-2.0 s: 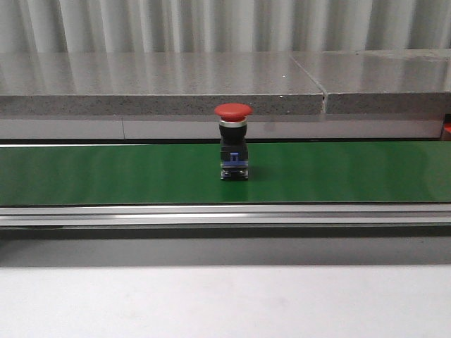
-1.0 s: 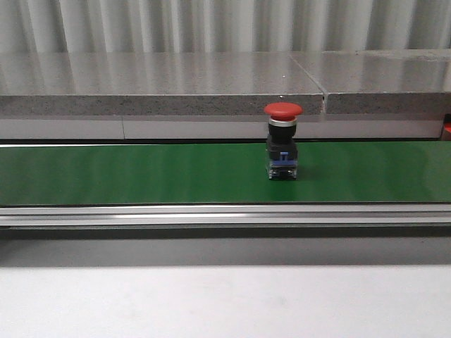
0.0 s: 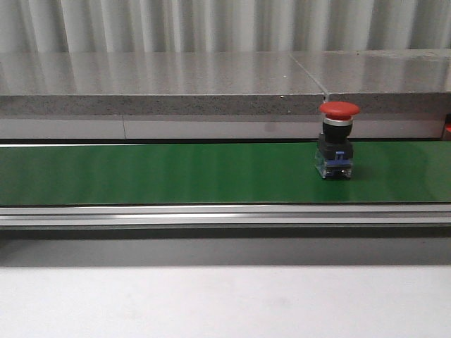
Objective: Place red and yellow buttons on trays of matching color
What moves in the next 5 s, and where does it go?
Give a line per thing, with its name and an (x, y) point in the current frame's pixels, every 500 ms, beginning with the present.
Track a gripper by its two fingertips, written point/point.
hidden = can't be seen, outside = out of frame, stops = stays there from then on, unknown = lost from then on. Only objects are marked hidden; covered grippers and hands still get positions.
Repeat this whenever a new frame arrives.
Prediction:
red mushroom push button: (337, 140) (360, 140) (385, 139) (421, 132) (450, 127) hidden hidden hidden hidden hidden hidden
robot's right gripper: outside (448, 64)/outside (389, 115)/(432, 115) (393, 126)/(423, 126) outside outside outside outside outside outside outside

